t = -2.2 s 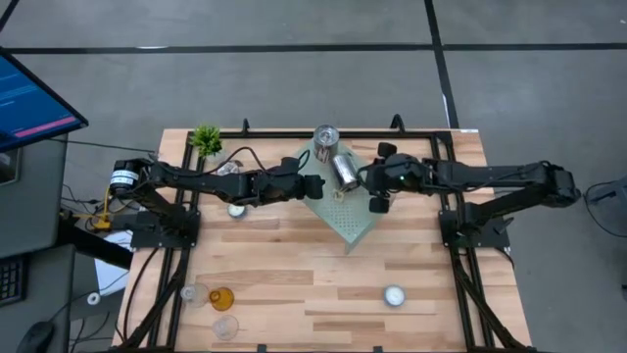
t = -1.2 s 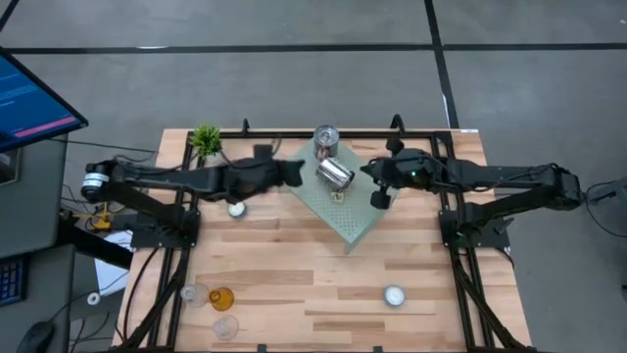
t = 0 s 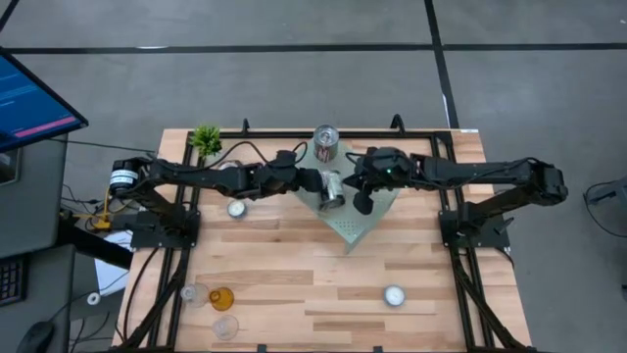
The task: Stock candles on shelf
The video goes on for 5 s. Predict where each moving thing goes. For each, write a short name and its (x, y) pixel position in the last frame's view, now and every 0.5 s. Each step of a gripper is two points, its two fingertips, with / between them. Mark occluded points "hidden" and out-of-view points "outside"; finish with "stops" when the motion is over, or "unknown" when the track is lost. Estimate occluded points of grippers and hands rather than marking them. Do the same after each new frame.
silver candle tin: (332, 189) (334, 190) (341, 190) (346, 191) (343, 193) (341, 188) (340, 187) (342, 189) stops
robot's left gripper: (318, 173)/(318, 173) (319, 173)/(319, 173) (321, 177)/(321, 177) (327, 180)/(327, 180) (328, 182)/(328, 182) (327, 176)/(327, 176) (333, 179)/(333, 179) (335, 184)/(335, 184) (333, 185)/(333, 185) (318, 169)/(318, 169) (313, 173)/(313, 173)
robot's right gripper: (342, 181)/(342, 181) (351, 171)/(351, 170) (364, 179)/(357, 162) (367, 183)/(361, 169) (352, 197)/(346, 183) (355, 195)/(349, 180) (353, 188)/(347, 175) (354, 196)/(348, 184) (368, 196)/(360, 182) (370, 187)/(364, 176) (348, 196)/(339, 177)

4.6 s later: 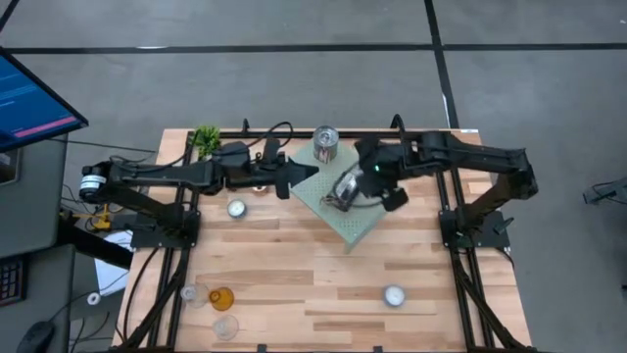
silver candle tin: (346, 191) (344, 190) (343, 190) (345, 190) (352, 195) (354, 197) (350, 182) (351, 162) (355, 160) (352, 160) (348, 166)
robot's left gripper: (317, 170)/(317, 170) (313, 173)/(313, 173) (313, 179)/(313, 179) (313, 182)/(313, 182) (313, 182)/(314, 183) (313, 182)/(314, 182) (314, 186)/(314, 186) (308, 177)/(308, 177) (305, 168)/(305, 168) (305, 163)/(305, 163) (305, 163)/(305, 163)
robot's right gripper: (365, 183)/(359, 171) (349, 200)/(339, 182) (349, 194)/(339, 176) (351, 203)/(342, 184) (355, 211)/(346, 186) (348, 213)/(340, 192) (337, 202)/(332, 181) (342, 175)/(342, 152) (344, 163)/(350, 142) (339, 166)/(345, 146) (337, 171)/(342, 151)

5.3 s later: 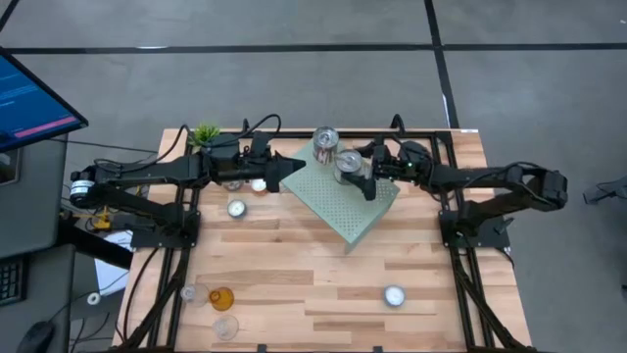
robot's left gripper: (305, 163)/(305, 163) (304, 169)/(305, 171) (265, 168)/(267, 172) (264, 172)/(274, 188) (228, 163)/(247, 171) (220, 158)/(238, 161) (221, 165)/(240, 168) (226, 174)/(246, 176) (220, 165)/(239, 166) (234, 159)/(239, 159) (235, 164)/(235, 164)
robot's right gripper: (341, 174)/(347, 152) (371, 179)/(376, 156) (393, 188)/(399, 166) (390, 190)/(397, 169) (390, 190)/(396, 169) (390, 189)/(396, 169) (390, 189)/(396, 169) (390, 191)/(397, 171) (391, 192)/(398, 171) (391, 190)/(399, 171) (391, 186)/(400, 168)

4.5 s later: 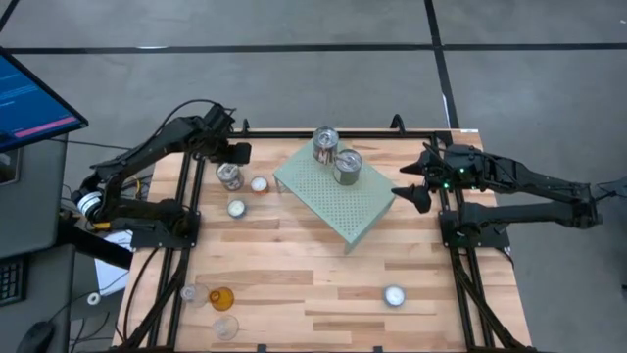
labeled silver candle tin: (230, 176) (230, 176) (230, 176) (230, 176) (230, 176) (230, 176) (230, 180) (228, 181) (232, 186) stops
robot's left gripper: (234, 159)/(239, 159) (235, 164)/(235, 164) (231, 166)/(231, 166) (234, 163)/(234, 163) (231, 165)/(231, 165) (230, 166)/(230, 166) (232, 170)/(232, 170) (224, 161)/(224, 161) (233, 176)/(233, 176) (235, 175)/(235, 175) (234, 182)/(234, 182)

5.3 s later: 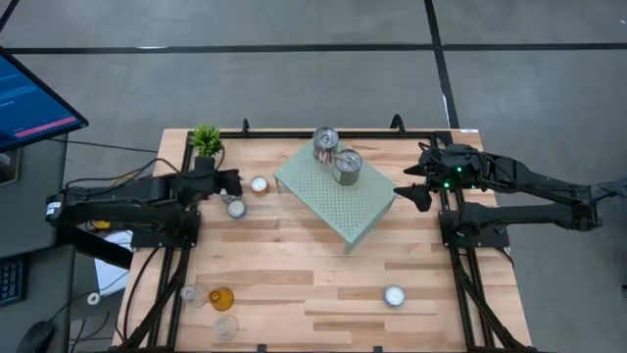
robot's left gripper: (240, 172)/(241, 172) (249, 143)/(250, 154) (246, 156)/(254, 171) (230, 172)/(244, 188) (226, 167)/(244, 178) (214, 170)/(237, 178) (216, 170)/(238, 179) (218, 171)/(239, 181) (218, 182)/(237, 192) (219, 173)/(237, 184) (219, 174)/(236, 185)

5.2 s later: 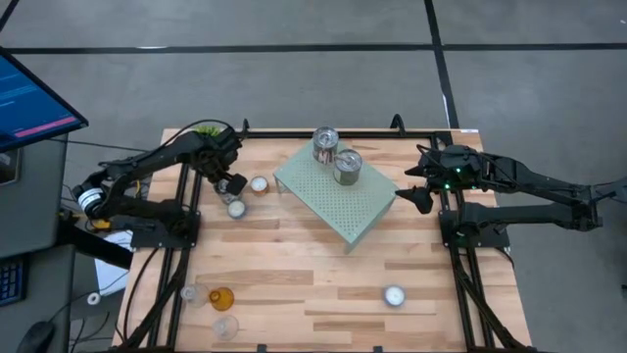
labeled silver candle tin: (228, 190) (227, 191) (223, 195) (223, 195) (227, 185) (244, 170) (279, 174) (312, 189) (324, 198) (333, 203) (334, 203)
robot's left gripper: (219, 178)/(237, 189) (221, 181)/(237, 193) (219, 188)/(234, 200) (219, 189)/(234, 200) (220, 178)/(237, 188) (236, 163)/(252, 171) (270, 166)/(285, 175) (303, 179)/(317, 191) (318, 187)/(333, 198) (323, 192)/(338, 203) (325, 194)/(340, 206)

